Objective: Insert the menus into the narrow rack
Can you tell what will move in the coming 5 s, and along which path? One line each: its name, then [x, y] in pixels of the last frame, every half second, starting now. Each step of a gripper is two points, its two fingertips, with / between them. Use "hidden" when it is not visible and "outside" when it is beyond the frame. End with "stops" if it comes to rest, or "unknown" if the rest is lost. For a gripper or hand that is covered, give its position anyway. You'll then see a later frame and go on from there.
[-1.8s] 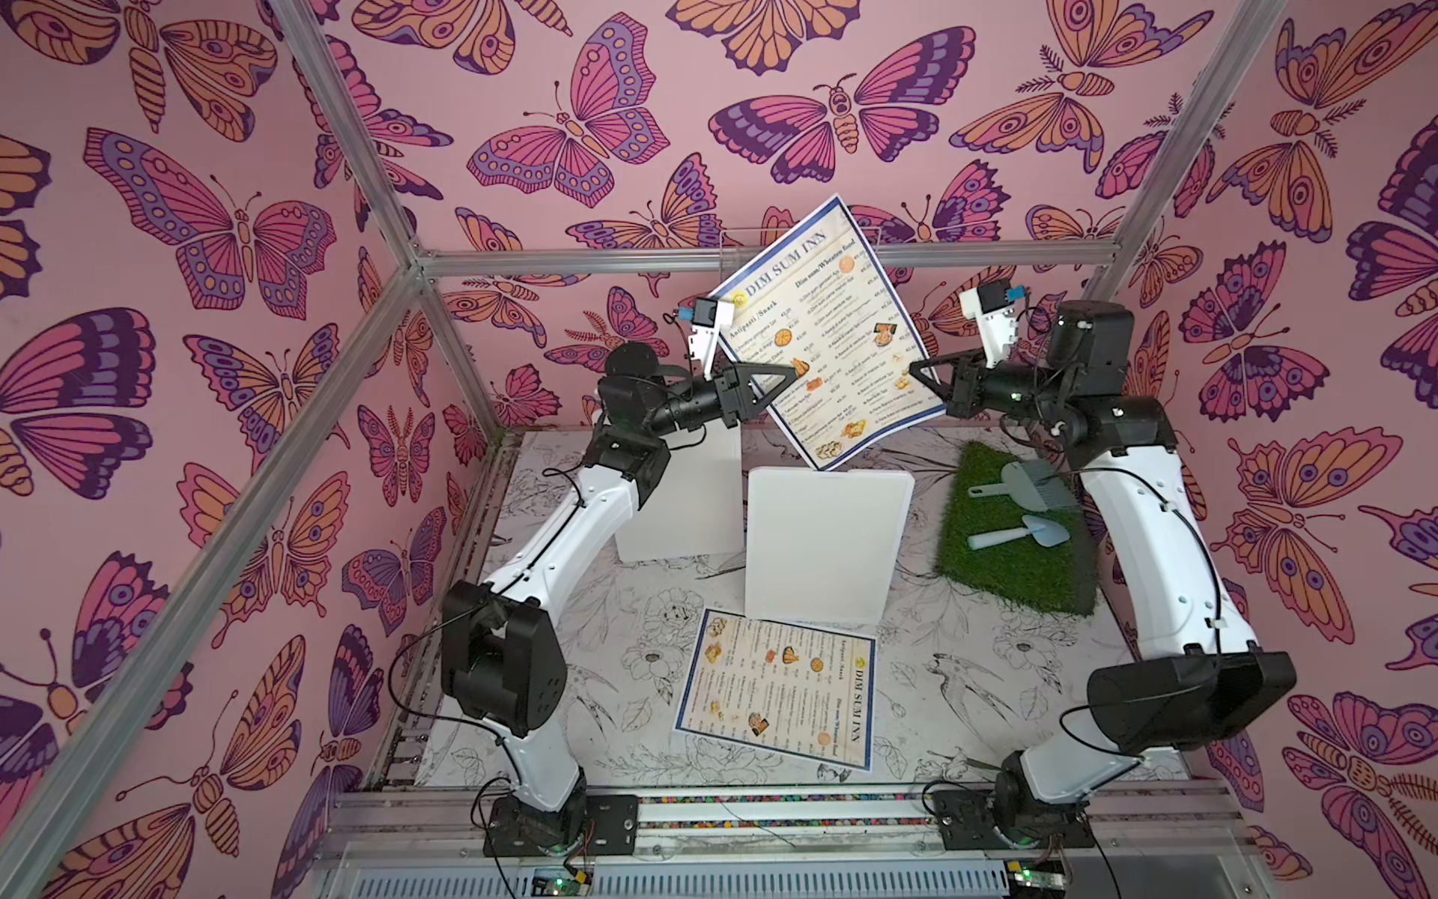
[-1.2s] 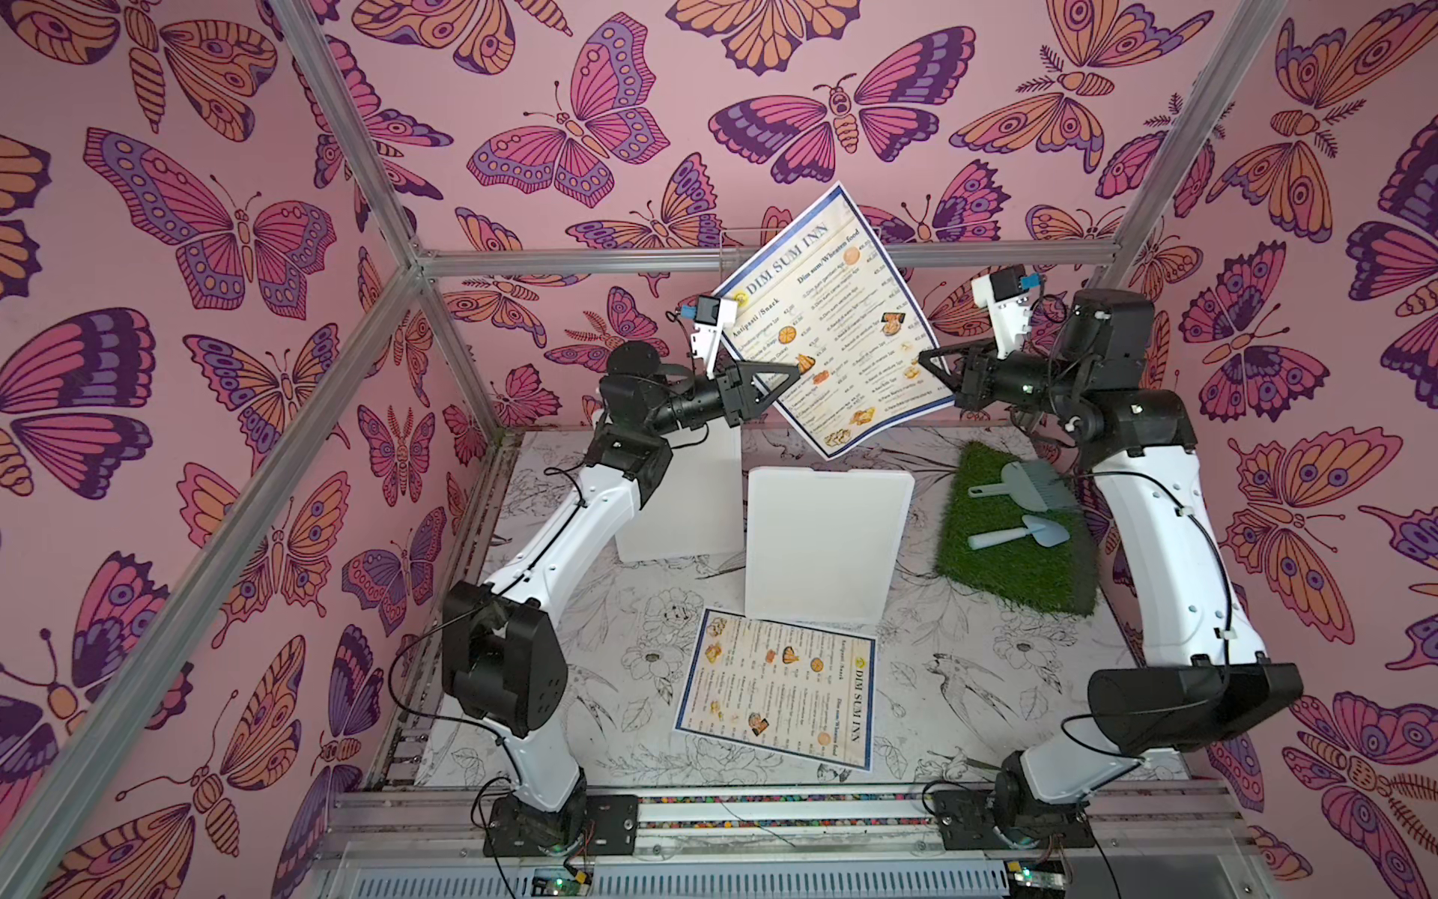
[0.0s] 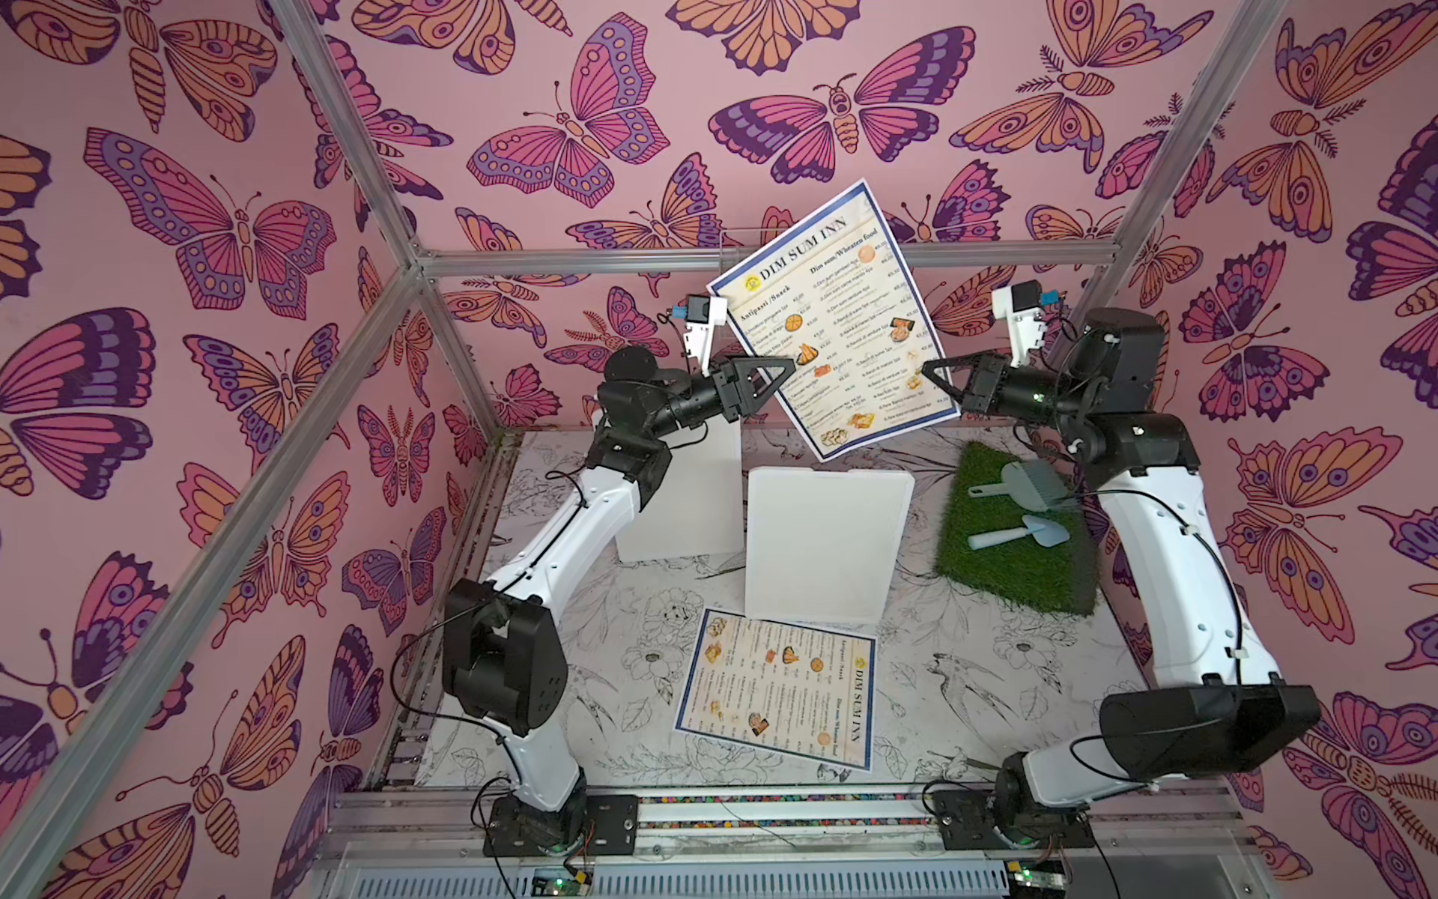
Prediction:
robot's left gripper: [787, 360]/[796, 365] [788, 361]/[795, 364] [797, 372]/[804, 374] [801, 372]/[807, 375] [801, 375]/[806, 377] [800, 381]/[805, 383] [803, 385]/[809, 387] [808, 388]/[814, 390] [805, 390]/[811, 392] [798, 394]/[805, 397] [786, 395]/[793, 398]
robot's right gripper: [925, 366]/[926, 366] [924, 366]/[924, 366] [927, 373]/[928, 373] [927, 365]/[928, 365] [926, 372]/[926, 371] [925, 375]/[926, 374] [924, 376]/[925, 376] [926, 378]/[927, 378] [922, 379]/[923, 379] [912, 381]/[913, 381] [902, 387]/[903, 387]

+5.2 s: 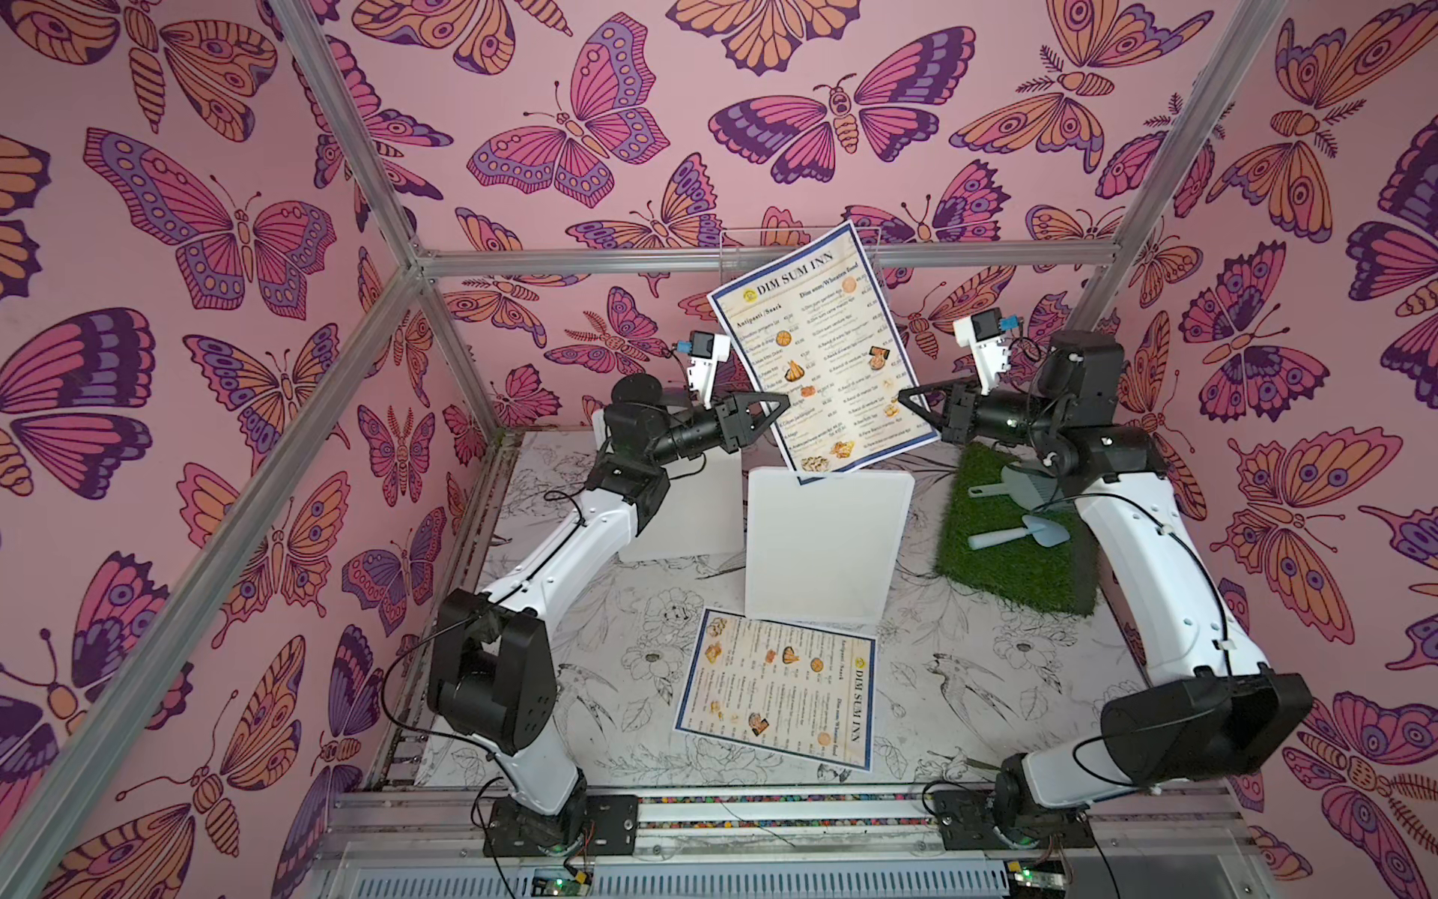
robot's left gripper: [783, 398]/[790, 400] [773, 399]/[780, 401] [766, 383]/[770, 384] [766, 381]/[767, 381] [771, 379]/[771, 379] [765, 384]/[766, 384] [765, 382]/[765, 382] [765, 373]/[765, 373] stops
robot's right gripper: [900, 395]/[901, 394] [894, 410]/[894, 410] [890, 416]/[891, 416] [887, 420]/[892, 414] [883, 399]/[890, 390] [878, 392]/[883, 384] [874, 378]/[878, 371] [875, 367]/[878, 360] [878, 352]/[880, 345] stops

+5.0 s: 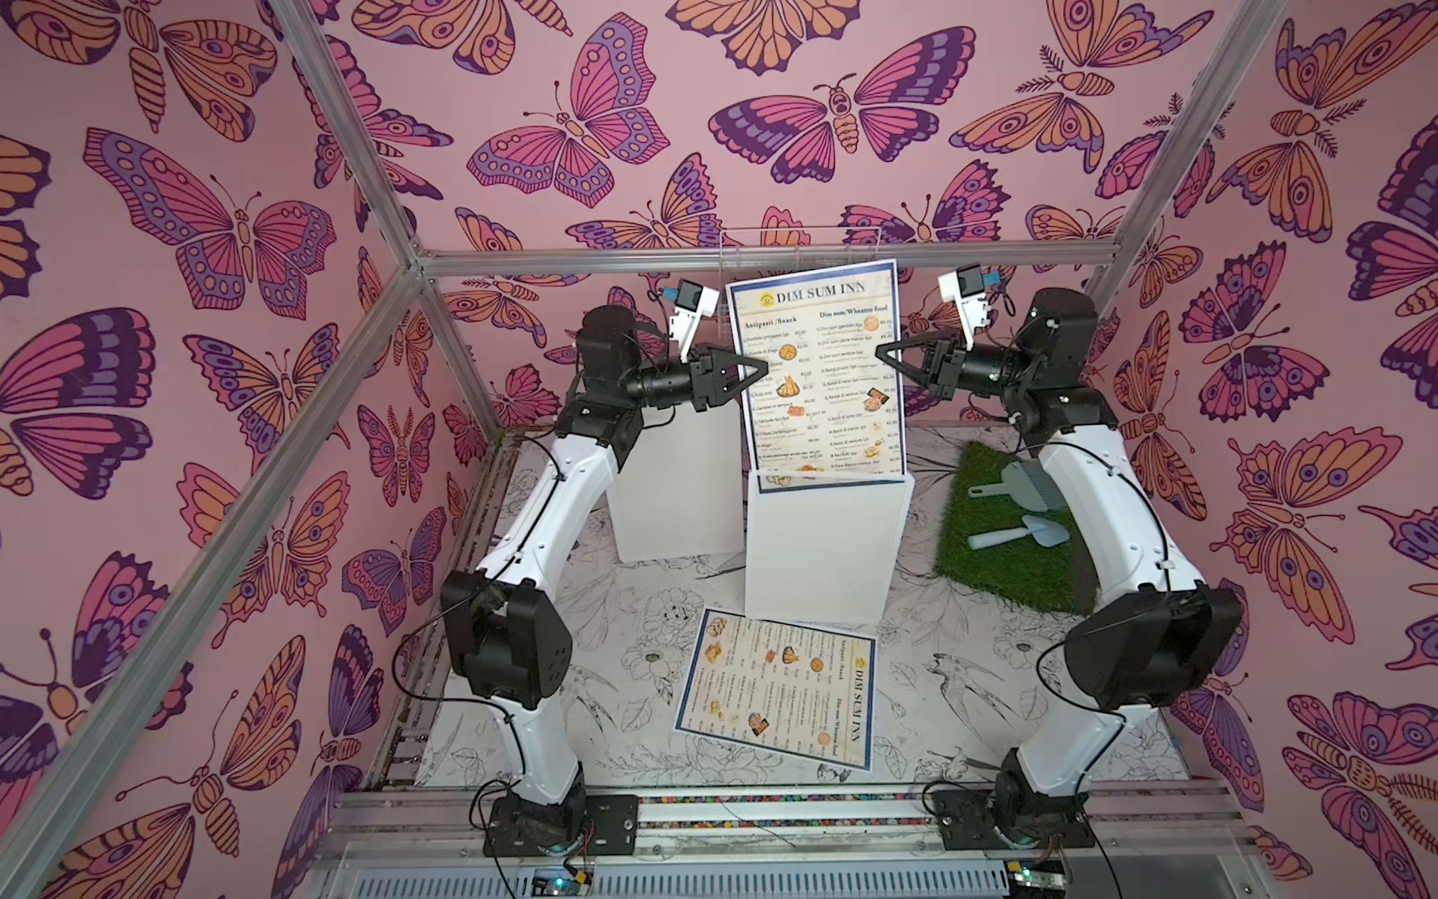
Dim Sum Inn menu sheet: [822, 375] [825, 381] [828, 400] [833, 425] [832, 427] [836, 436] stops
robot's left gripper: [764, 364]/[769, 368] [771, 363]/[776, 367] [776, 368]/[780, 373] [779, 376]/[784, 380] [791, 384]/[797, 390] [794, 386]/[800, 394] [797, 362]/[802, 371] [801, 365]/[806, 374] [800, 368]/[806, 377] [792, 375]/[798, 382] [781, 394]/[787, 400]
robot's right gripper: [877, 350]/[878, 349] [885, 357]/[885, 356] [885, 382]/[887, 378] [888, 380]/[892, 371] [899, 370]/[920, 354] [873, 335]/[907, 316] [863, 319]/[900, 302] [934, 338]/[976, 330] [924, 364]/[939, 354] [906, 367]/[905, 360] [918, 393]/[919, 384]

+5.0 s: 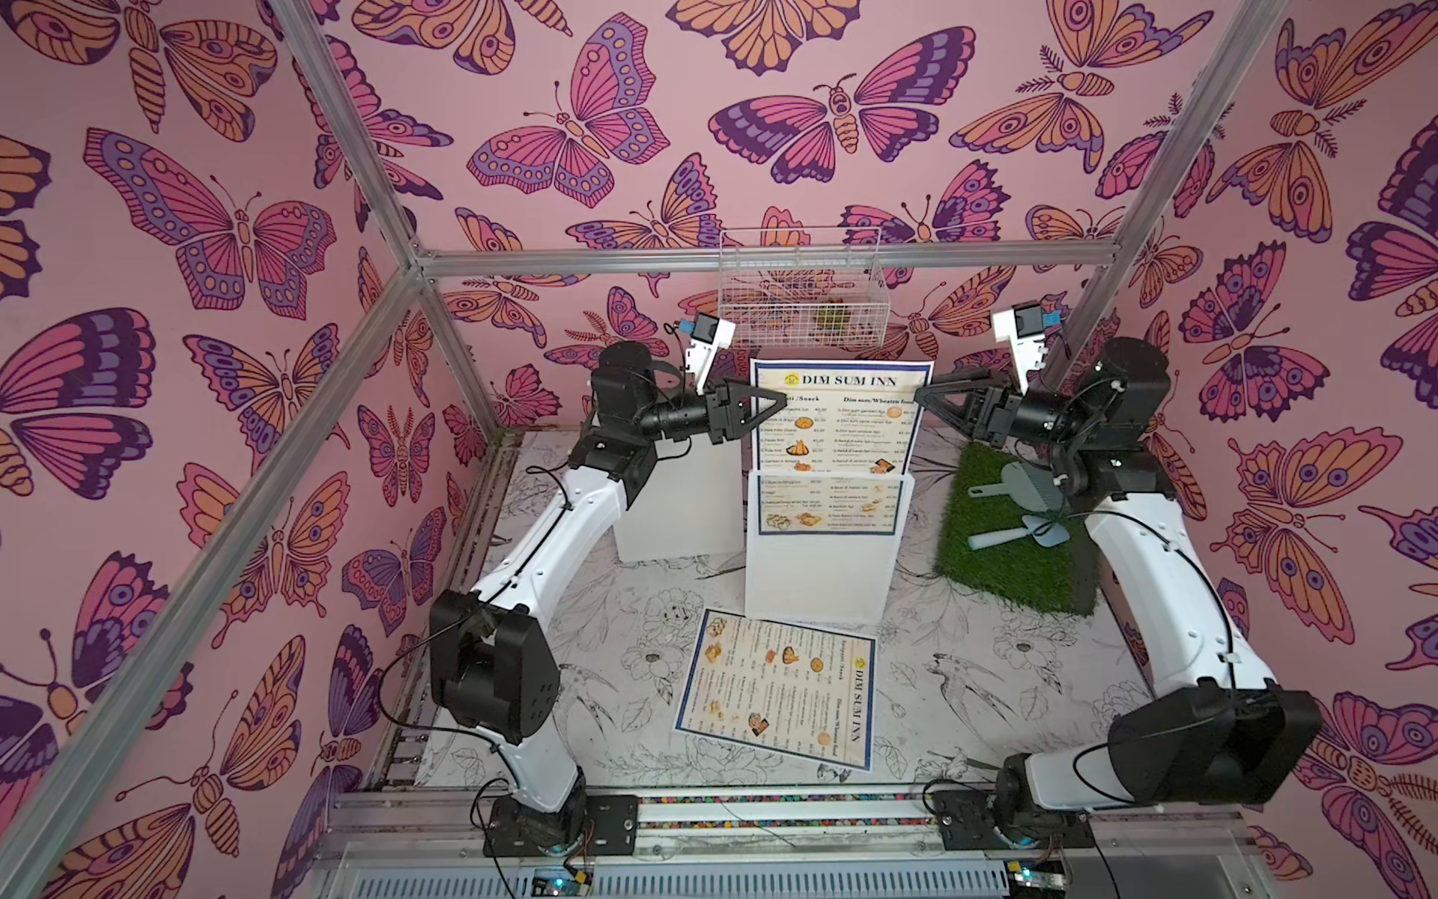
Dim Sum Inn menu sheet: [836, 445] [835, 441] [837, 443] [833, 453] [831, 482] [831, 494] [829, 503] [825, 526] [825, 537] stops
robot's left gripper: [781, 394]/[787, 400] [782, 386]/[788, 393] [787, 385]/[793, 392] [787, 403]/[792, 408] [788, 391]/[793, 397] [800, 398]/[805, 404] [798, 409]/[803, 415] [796, 418]/[801, 423] [774, 417]/[780, 422] [762, 426]/[772, 432] [724, 463]/[743, 469]
robot's right gripper: [918, 393]/[919, 384] [909, 389]/[909, 388] [911, 397]/[911, 397] [908, 413]/[910, 406] [904, 395]/[906, 386] [880, 375]/[895, 364] [823, 412]/[841, 402] [824, 443]/[842, 433] [824, 463]/[841, 453] [822, 470]/[839, 460] [831, 460]/[847, 451]

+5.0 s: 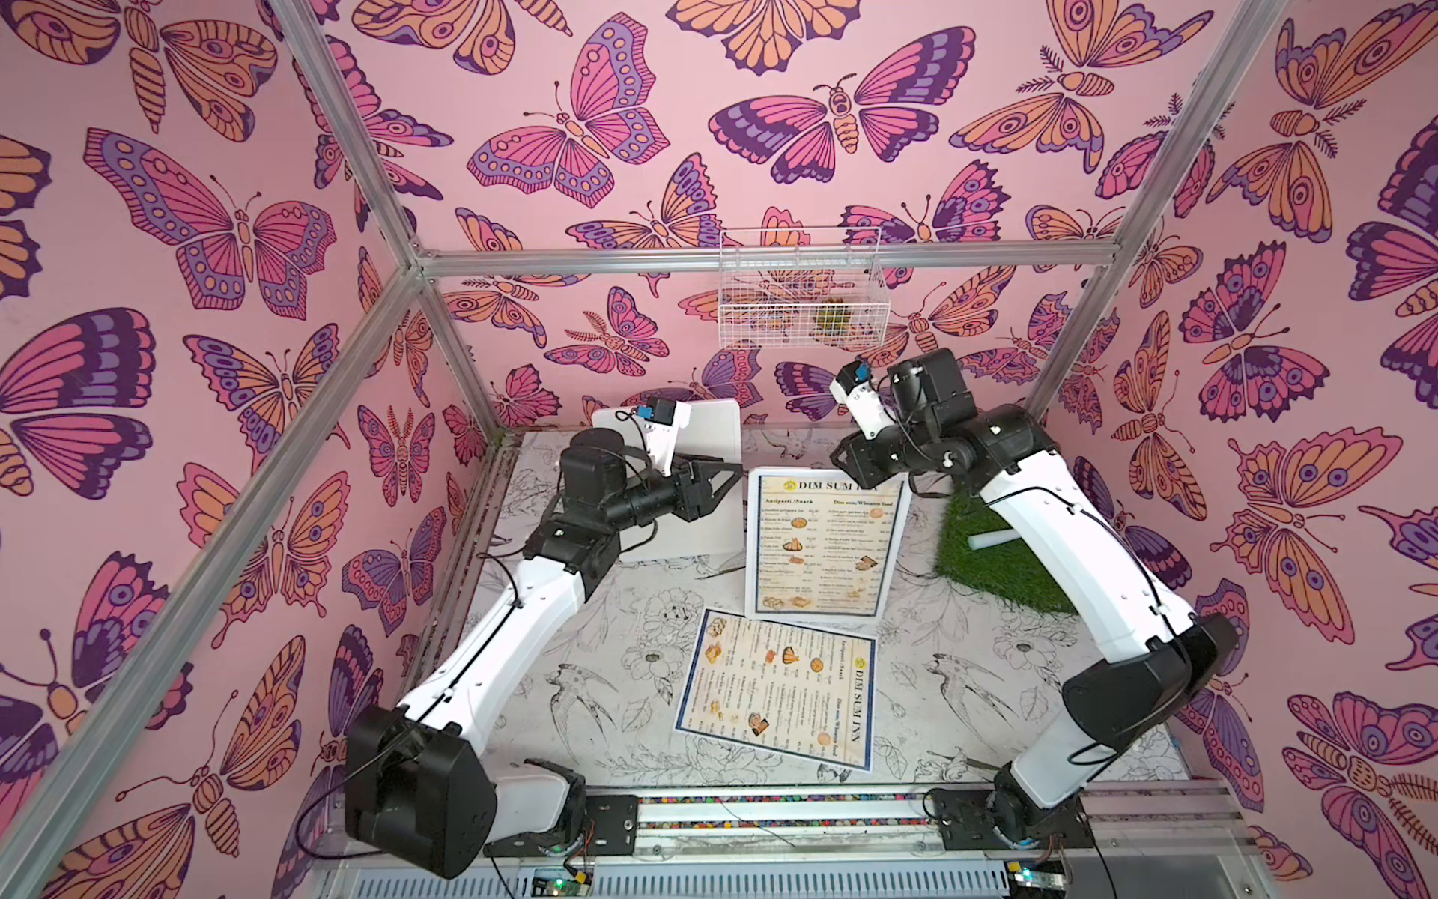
Dim Sum Inn menu sheet: [825, 542] [825, 546] [825, 544] [826, 543] [835, 531] [856, 492] [879, 471] [888, 463] stops
white upright menu holder: [825, 546] [825, 546] [825, 546] [826, 545] [835, 533] [856, 493] [879, 473] [888, 465] stops
robot's left gripper: [724, 463]/[743, 469] [718, 497]/[744, 505] [741, 539]/[773, 553] [746, 582]/[770, 590] [760, 583]/[780, 590] [811, 531]/[831, 539] [841, 520]/[864, 531] [766, 511]/[809, 528] [593, 538]/[649, 535] [582, 503]/[623, 504] [614, 480]/[648, 489]
robot's right gripper: [831, 459]/[847, 451] [833, 445]/[867, 428] [904, 542]/[959, 530] [885, 563]/[927, 562] [877, 561]/[913, 563] [901, 537]/[933, 545] [912, 528]/[945, 536] [848, 530]/[886, 522] [744, 514]/[776, 498] [726, 502]/[751, 486] [724, 491]/[745, 478]

